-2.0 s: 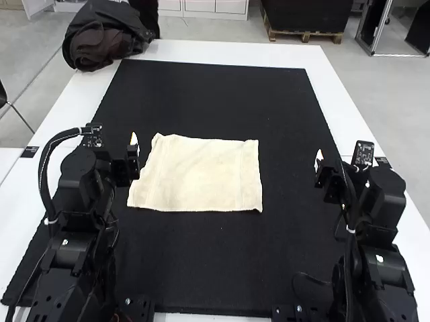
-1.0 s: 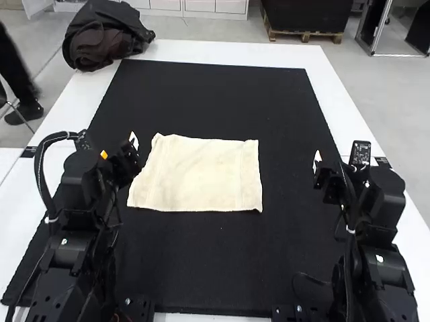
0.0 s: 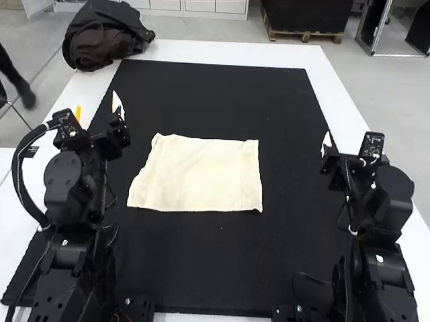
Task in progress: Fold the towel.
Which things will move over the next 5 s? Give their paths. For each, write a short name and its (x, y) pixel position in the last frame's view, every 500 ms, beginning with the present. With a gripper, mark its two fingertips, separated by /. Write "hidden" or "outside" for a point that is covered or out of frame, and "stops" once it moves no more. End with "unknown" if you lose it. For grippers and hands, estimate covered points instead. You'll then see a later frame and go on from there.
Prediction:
robot's left gripper: (81, 110)/(115, 96) (71, 87)/(110, 83) (86, 84)/(118, 87) (119, 63)/(144, 70) (128, 72)/(155, 75) (134, 88)/(158, 89) (142, 96)/(164, 96) (145, 98)/(166, 96) (147, 104)/(167, 102) (148, 108)/(168, 105) (149, 108)/(168, 105)
robot's right gripper: (329, 133)/(366, 135) (331, 130)/(367, 133) (313, 115)/(344, 119) (300, 103)/(330, 108) (291, 105)/(318, 110) (280, 109)/(305, 112) (265, 114)/(288, 117) (250, 114)/(271, 118) (250, 116)/(269, 122) (248, 130)/(266, 137) (242, 134)/(260, 141)

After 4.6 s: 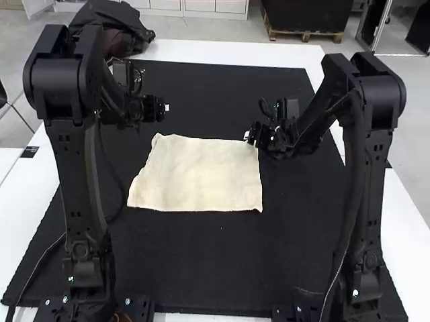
cream towel: (200, 174) (200, 174) (200, 174) (200, 174) (200, 174) (200, 174) (200, 174) (200, 174) (200, 174) (200, 168) (199, 163)
robot's left gripper: (148, 108)/(168, 105) (149, 108)/(168, 105) (150, 110)/(169, 107) (145, 123)/(164, 119) (144, 133)/(162, 127) (147, 144)/(165, 138) (154, 144)/(170, 138) (163, 145)/(163, 145) (161, 142)/(161, 142) (160, 129)/(160, 129) (151, 119)/(151, 119)
robot's right gripper: (246, 134)/(264, 140) (242, 134)/(260, 141) (246, 141)/(251, 143) (247, 144)/(247, 144) (246, 144)/(246, 144) (246, 145)/(246, 145) (246, 145)/(246, 145) (246, 145)/(246, 145) (245, 146)/(245, 146) (247, 129)/(247, 129) (250, 129)/(250, 129)

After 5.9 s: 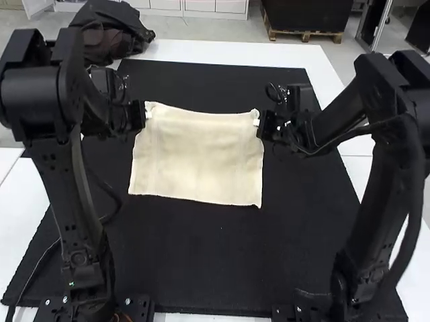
cream towel: (198, 154) (198, 161) (198, 167) (198, 174) (198, 180) (198, 182) stops
robot's left gripper: (150, 114)/(150, 114) (150, 124)/(150, 124) (149, 140)/(149, 140) (149, 156)/(149, 156) (145, 161)/(145, 161) (145, 164)/(145, 164) (146, 172)/(146, 172) (146, 173)/(146, 173) (131, 165)/(149, 164) (140, 140)/(161, 139) (136, 113)/(162, 111)
robot's right gripper: (256, 118)/(256, 118) (260, 135)/(260, 135) (258, 151)/(258, 151) (260, 159)/(260, 159) (260, 168)/(260, 168) (260, 174)/(260, 174) (260, 179)/(260, 179) (261, 180)/(261, 180) (260, 176)/(281, 176) (257, 164)/(278, 167) (266, 159)/(284, 171)

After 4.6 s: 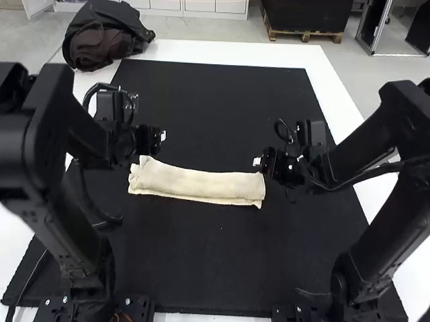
cream towel: (198, 184) (198, 184) (198, 184) (198, 184) (198, 183) (198, 183) (207, 182) (229, 179) (252, 177) (253, 174) (239, 172)
robot's left gripper: (142, 134)/(163, 133) (134, 111)/(160, 109) (130, 110)/(157, 107) (129, 110)/(156, 107) (127, 107)/(155, 104) (125, 105)/(154, 102) (123, 101)/(152, 98) (123, 100)/(152, 97) (121, 101)/(150, 97) (119, 98)/(149, 95) (117, 94)/(147, 90)
robot's right gripper: (256, 160)/(276, 165) (266, 161)/(283, 174) (258, 170)/(273, 184) (250, 173)/(266, 187) (244, 172)/(259, 185) (247, 182)/(249, 184) (265, 181)/(265, 181) (308, 166)/(308, 166) (317, 171)/(317, 171) (293, 149)/(293, 149) (235, 143)/(235, 143)

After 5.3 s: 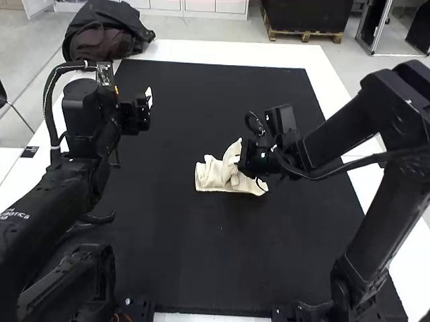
cream towel: (231, 170) (229, 168) (227, 169) (225, 170) (222, 170) (221, 170) (221, 170) (221, 170) (220, 170) stops
robot's right gripper: (231, 158)/(231, 158) (223, 152)/(223, 152) (214, 157)/(214, 157) (205, 151)/(221, 157) (205, 133)/(220, 140) (226, 148)/(226, 148) (223, 160)/(223, 160) (215, 164)/(215, 164) (210, 163)/(210, 163) (198, 161)/(198, 161) (193, 165)/(193, 165)

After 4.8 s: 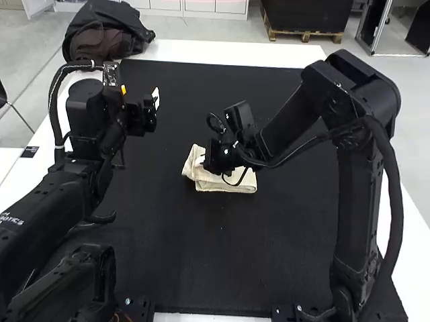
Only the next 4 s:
robot's left gripper: (126, 92)/(156, 91) (126, 97)/(156, 95) (127, 100)/(157, 99) (127, 100)/(157, 99) (128, 95)/(158, 94) (113, 79)/(147, 80) (97, 79)/(135, 83) (88, 85)/(129, 89) (103, 119)/(139, 122)
robot's right gripper: (196, 159)/(196, 159) (189, 174)/(189, 174) (189, 178)/(189, 178) (184, 151)/(184, 151) (198, 111)/(198, 111) (269, 48)/(269, 48) (326, 83)/(326, 83) (366, 94)/(366, 94) (342, 133)/(342, 133)

